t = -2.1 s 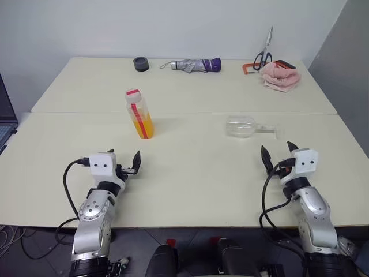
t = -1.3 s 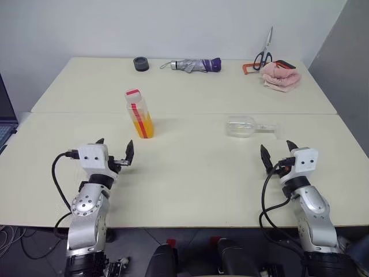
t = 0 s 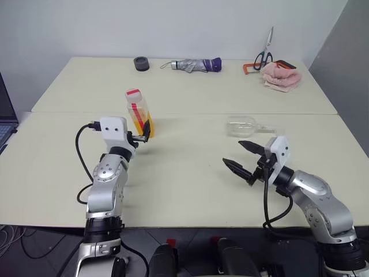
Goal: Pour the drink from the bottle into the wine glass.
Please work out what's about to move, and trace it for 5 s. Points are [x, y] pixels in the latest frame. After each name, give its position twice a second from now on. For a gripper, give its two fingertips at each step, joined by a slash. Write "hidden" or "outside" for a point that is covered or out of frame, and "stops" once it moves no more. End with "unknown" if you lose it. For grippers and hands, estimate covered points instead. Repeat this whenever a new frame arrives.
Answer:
clear bottle of orange drink: [140, 116] [140, 116] [140, 116] [140, 116] [142, 117] [144, 117] [164, 124] [197, 140] [217, 150] stops
bottle cap with red stripe: [133, 95] [133, 95] [133, 95] [133, 95] [136, 95] [140, 96] [161, 103] [199, 120] [222, 132] stops
left gripper: [122, 118]/[148, 119] [123, 110]/[149, 111] [124, 103]/[150, 104] [126, 100]/[151, 101] [129, 100]/[152, 101] [135, 101]/[153, 102] [159, 107]/[174, 112] [198, 121]/[210, 133] [221, 134]/[229, 150] stops
right gripper: [223, 158]/[238, 141] [221, 155]/[236, 137] [221, 152]/[236, 133] [220, 151]/[235, 132] [220, 151]/[235, 132] [220, 151]/[235, 132] [224, 155]/[240, 136] [231, 157]/[250, 138] [216, 138]/[235, 118] [211, 135]/[224, 120] [207, 132]/[219, 119]

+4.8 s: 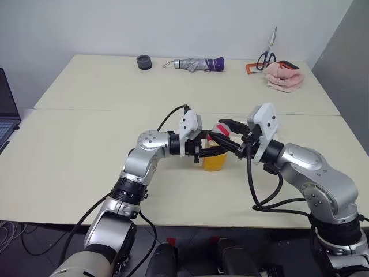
clear bottle of orange drink: [216, 149] [215, 147] [215, 146] [214, 144] [214, 148] [212, 143] [213, 141] [214, 141] [215, 144] [216, 147] [214, 143]
bottle cap with red stripe: [221, 131] [220, 129] [219, 126] [218, 124] [218, 130] [216, 124] [217, 122] [218, 121] [219, 125] [220, 128] [217, 122]
left gripper: [220, 132]/[228, 149] [220, 130]/[227, 147] [219, 128]/[227, 145] [218, 127]/[226, 144] [220, 131]/[227, 149] [217, 125]/[224, 143] [218, 123]/[226, 141] [219, 122]/[226, 141] [220, 126]/[227, 144] [221, 130]/[229, 148] [219, 123]/[225, 142]
right gripper: [208, 133]/[219, 121] [206, 131]/[221, 117] [204, 130]/[222, 114] [205, 125]/[220, 113] [207, 134]/[215, 120] [213, 136]/[224, 112] [206, 127]/[226, 109] [206, 119]/[221, 109] [207, 125]/[217, 113] [209, 132]/[213, 117] [213, 136]/[223, 111]

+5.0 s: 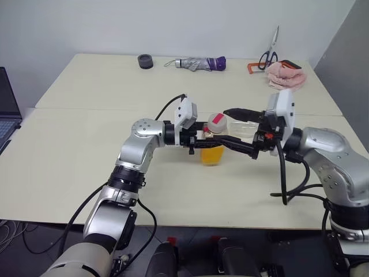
right gripper: [213, 136]/[223, 111] [207, 130]/[223, 107] [206, 127]/[224, 106] [208, 128]/[225, 107] [210, 129]/[228, 107] [215, 127]/[233, 107] [219, 126]/[238, 107] stops

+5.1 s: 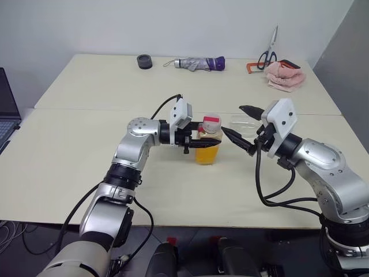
clear bottle of orange drink: [208, 142] [208, 142] [208, 142] [208, 142] [208, 142] [208, 142] [208, 142] [208, 142] [194, 132] [180, 123] [146, 116]
bottle cap with red stripe: [211, 122] [211, 122] [211, 122] [211, 122] [211, 122] [211, 122] [206, 123] [247, 132] [263, 151] [280, 171] hidden
left gripper: [214, 123]/[221, 141] [214, 123]/[221, 141] [214, 124]/[221, 142] [213, 124]/[221, 142] [213, 124]/[221, 142] [213, 124]/[221, 142] [213, 124]/[221, 142] [213, 124]/[221, 142] [195, 115]/[206, 130] [178, 106]/[192, 118] [141, 100]/[158, 107]
right gripper: [221, 126]/[239, 107] [228, 135]/[245, 114] [220, 133]/[236, 112] [206, 127]/[221, 105] [201, 131]/[215, 111] [201, 124]/[209, 112] [196, 128]/[204, 113] [238, 135]/[247, 123] [248, 147]/[262, 132] [259, 159]/[277, 141] [210, 153]/[224, 130]

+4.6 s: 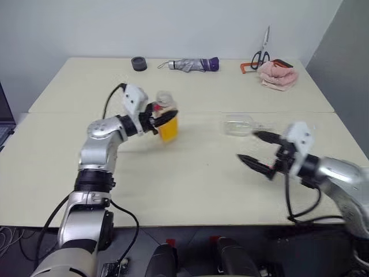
clear bottle of orange drink: [167, 118] [141, 116] [115, 114] [116, 114] [116, 113] [116, 113] [114, 114] stops
clear wine glass: [250, 126] [253, 127] [255, 128] [255, 128] [255, 128] [255, 127] [253, 127] [253, 127] [216, 117] [180, 107] [182, 112]
left gripper: [162, 100]/[178, 111] [136, 100]/[153, 106] [110, 99]/[127, 102] [106, 109]/[131, 116] [106, 132]/[131, 137] [136, 137]/[155, 151] [165, 140]/[178, 160] [188, 142]/[196, 166] [170, 142]/[181, 162] [151, 143]/[166, 159] [145, 139]/[161, 155]
right gripper: [237, 155]/[253, 133] [203, 152]/[217, 129] [169, 150]/[182, 126] [173, 151]/[186, 127] [197, 153]/[212, 130] [227, 146]/[238, 127] [250, 135]/[254, 120] [266, 128]/[265, 117] [223, 126]/[225, 119] [180, 123]/[185, 121] [180, 127]/[185, 124]

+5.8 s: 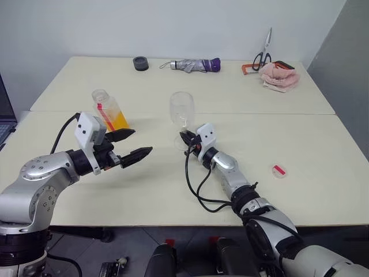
clear bottle of orange drink: [112, 114] [112, 114] [112, 114] [112, 114] [112, 114] [115, 113] [115, 113] [116, 113] [120, 111] [124, 109] [127, 107]
left gripper: [135, 130]/[153, 148] [132, 129]/[149, 146] [132, 129]/[149, 146] [131, 124]/[150, 141] [119, 139]/[141, 149] [93, 127]/[118, 132] [97, 112]/[121, 118] [101, 104]/[126, 110] [107, 101]/[129, 107] [113, 98]/[132, 104] [116, 96]/[134, 102]
right gripper: [179, 132]/[185, 130] [175, 143]/[192, 133] [186, 154]/[201, 140] [196, 160]/[211, 145] [203, 165]/[217, 144] [201, 177]/[210, 150] [199, 175]/[209, 148] [198, 172]/[208, 146] [198, 166]/[210, 139] [198, 159]/[211, 132] [198, 155]/[212, 128]

